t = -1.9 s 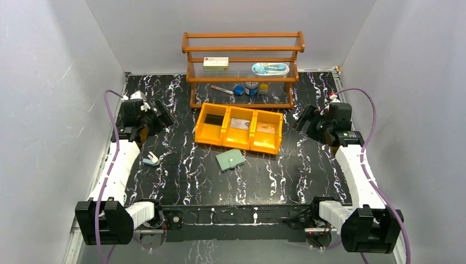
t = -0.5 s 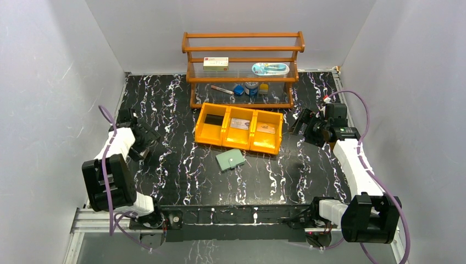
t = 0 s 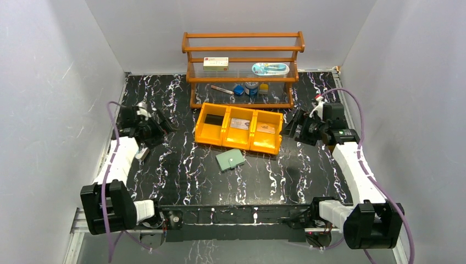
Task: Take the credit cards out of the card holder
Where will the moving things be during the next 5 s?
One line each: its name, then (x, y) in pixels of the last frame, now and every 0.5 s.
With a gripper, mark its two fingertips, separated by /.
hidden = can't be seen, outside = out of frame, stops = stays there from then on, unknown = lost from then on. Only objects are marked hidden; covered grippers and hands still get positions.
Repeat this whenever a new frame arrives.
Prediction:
orange three-compartment bin: (239, 128) (239, 128) (239, 128) (245, 128) (246, 128) (250, 126) stops
left gripper: (164, 140)/(176, 129) (189, 147)/(203, 140) (197, 150)/(211, 143) (201, 152)/(214, 148) (206, 154)/(220, 152) (214, 157)/(225, 157) (224, 172)/(230, 171) (225, 163)/(234, 164) (225, 165)/(234, 165) (224, 172)/(231, 170) (221, 171)/(230, 166)
right gripper: (282, 134)/(296, 140) (258, 146)/(272, 148) (271, 139)/(282, 140) (276, 121)/(288, 122) (252, 147)/(265, 152) (240, 159)/(252, 166) (240, 160)/(250, 167) (246, 157)/(256, 163) (248, 158)/(259, 165) (245, 162)/(254, 169) (241, 165)/(248, 168)

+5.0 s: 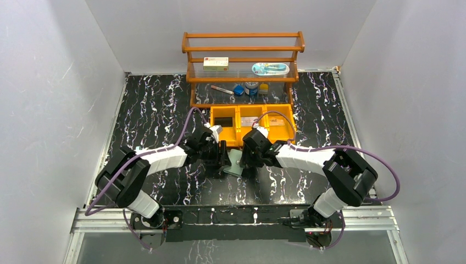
green card holder: (234, 163) (237, 163) (236, 167) (229, 170) (228, 170) (228, 170) (227, 170) (226, 170) (227, 171) stops
left gripper: (221, 171)/(230, 166) (225, 172)/(232, 166) (224, 174)/(229, 170) (219, 177)/(223, 173) (219, 178)/(222, 174) (219, 177)/(223, 173) (218, 177)/(222, 173) (217, 176)/(222, 173) (213, 175)/(227, 170) (214, 167)/(229, 164) (225, 174)/(234, 176)
right gripper: (241, 165)/(248, 168) (242, 165)/(248, 168) (240, 162)/(249, 165) (233, 168)/(238, 171) (224, 169)/(229, 173) (225, 167)/(231, 172) (230, 168)/(235, 173) (236, 169)/(239, 173) (239, 170)/(242, 173) stops

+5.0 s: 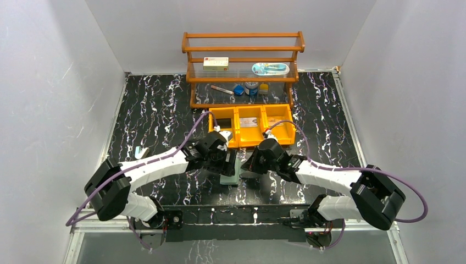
left gripper: (224, 174)/(234, 176) (227, 175)/(236, 174) (230, 176)/(238, 172) (233, 177)/(240, 171) (234, 178)/(241, 173) (234, 178)/(240, 174) (232, 177)/(238, 172) (228, 174)/(233, 169) (223, 176)/(227, 172) (218, 184)/(222, 179) (217, 184)/(221, 179)
right gripper: (241, 167)/(244, 170) (242, 167)/(245, 170) (243, 166)/(246, 169) (243, 166)/(246, 169) (244, 166)/(247, 169) (244, 166)/(247, 169) (244, 166)/(247, 169) (245, 166)/(248, 168) (256, 168)/(259, 170) (257, 164)/(263, 167) (245, 163)/(256, 168)

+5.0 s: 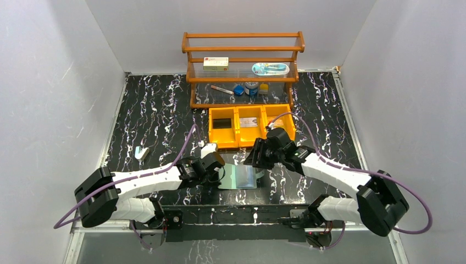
right gripper: (245, 163)/(256, 168) (230, 172)/(242, 174) (230, 172)/(242, 174) (244, 171)/(253, 174) (248, 172)/(256, 176) (246, 173)/(254, 177) (244, 174)/(252, 178) (245, 174)/(253, 178) (245, 175)/(253, 179) (241, 174)/(251, 177) (238, 171)/(249, 174)

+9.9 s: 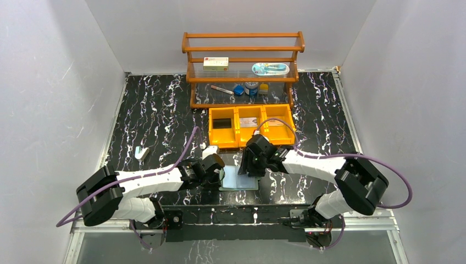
right gripper: (238, 174)/(250, 176) (232, 173)/(244, 176) (226, 173)/(238, 175) (223, 172)/(232, 175) (235, 165)/(246, 168) (241, 165)/(252, 169) (243, 169)/(254, 173) (241, 171)/(252, 174) (232, 171)/(244, 174) (228, 172)/(239, 175) (226, 172)/(238, 175)

